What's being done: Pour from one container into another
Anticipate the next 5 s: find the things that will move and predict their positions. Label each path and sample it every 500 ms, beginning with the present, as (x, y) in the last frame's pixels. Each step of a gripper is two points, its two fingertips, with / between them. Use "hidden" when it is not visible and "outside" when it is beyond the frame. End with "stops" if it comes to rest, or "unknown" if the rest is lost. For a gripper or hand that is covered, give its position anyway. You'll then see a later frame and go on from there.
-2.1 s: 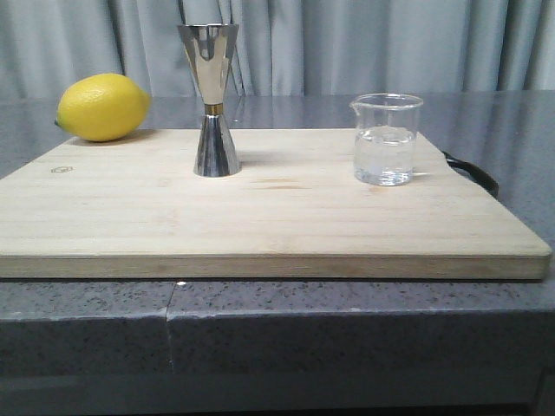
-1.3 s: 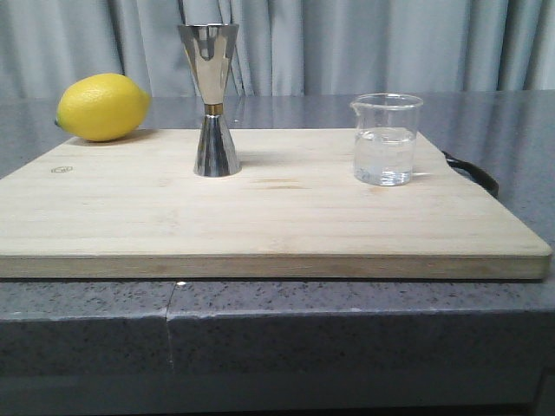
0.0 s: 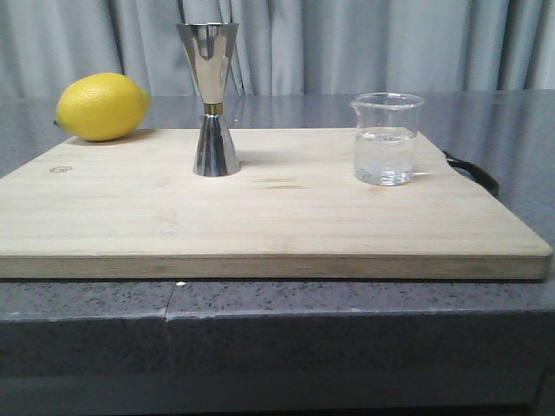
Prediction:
steel double-cone jigger: (212, 100) (212, 100) (212, 100) (212, 100) (212, 97) (212, 84) (207, 64) (206, 63) (206, 69) (219, 68) (236, 66)
robot's left gripper: outside outside (114, 137)/(166, 141) (204, 101)/(256, 102) (224, 115)/(261, 116) (236, 111)/(250, 111) (228, 68)/(243, 67) (228, 73)/(242, 72) (228, 83)/(243, 82) (245, 94)/(260, 94) (271, 101)/(286, 101)
robot's right gripper: outside outside (552, 104)/outside (502, 143)/outside (490, 133)/(547, 126) (445, 145)/(501, 133) (394, 146)/(444, 129) (370, 156)/(413, 140) (349, 152)/(387, 138) (337, 131)/(372, 115) outside

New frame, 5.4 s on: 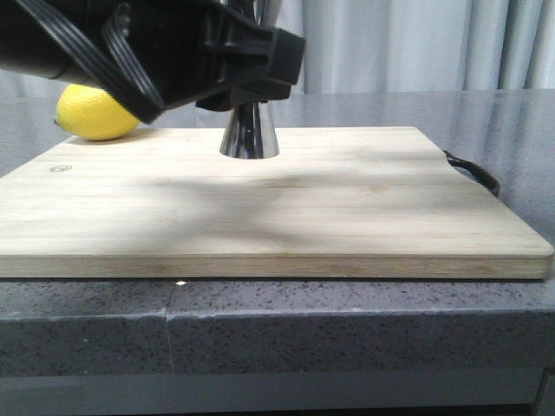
steel double-cone jigger: (249, 64) (263, 73) (263, 73) (255, 71) stops
robot's left gripper: (278, 79)/(293, 80) (291, 89)/(307, 90) (291, 89)/(307, 90) (292, 90)/(308, 91) (278, 85)/(294, 86) stops
robot's right gripper: outside outside outside outside outside outside outside outside outside outside (357, 17)/(388, 7)

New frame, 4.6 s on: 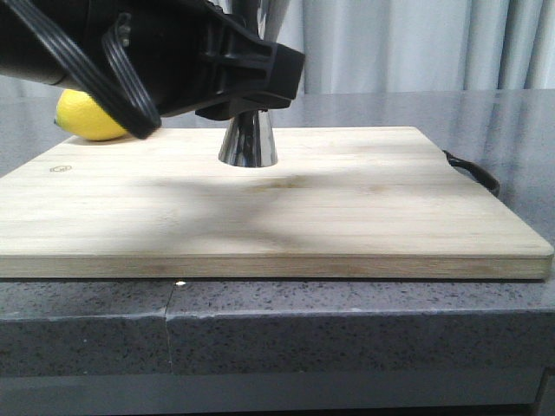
steel double-cone jigger: (251, 71) (252, 71) (253, 70) (254, 70) (254, 70) (227, 70) (176, 69) (131, 76) (110, 104) (95, 109) (95, 110)
small glass beaker: hidden hidden (378, 107) (370, 122) (366, 123) stops
robot's left gripper: (280, 85)/(295, 86) (280, 85)/(296, 86) (282, 85)/(297, 86) (282, 83)/(297, 85) (282, 83)/(297, 85) (272, 82)/(287, 84) (205, 51)/(218, 52) (154, 93)/(167, 94) (137, 121)/(150, 123) (126, 125)/(138, 126) (125, 123)/(139, 124)
robot's right gripper: outside (360, 42)/(391, 34) (336, 135)/(362, 127) (331, 137)/(357, 128) (328, 143)/(360, 132) (327, 63)/(378, 51) outside outside stops

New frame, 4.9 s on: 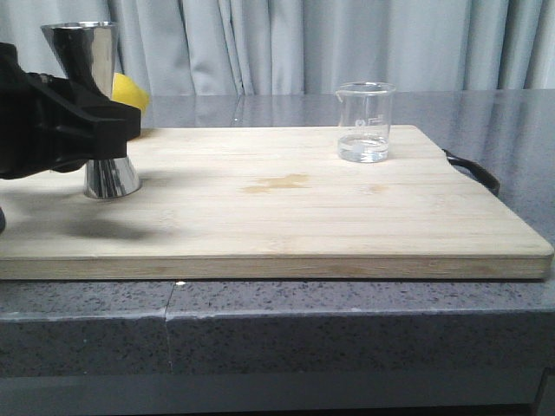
robot's left gripper: (125, 124)/(139, 125) (123, 123)/(139, 125) (112, 117)/(151, 120) (92, 94)/(143, 95) (32, 61)/(84, 56) outside stops

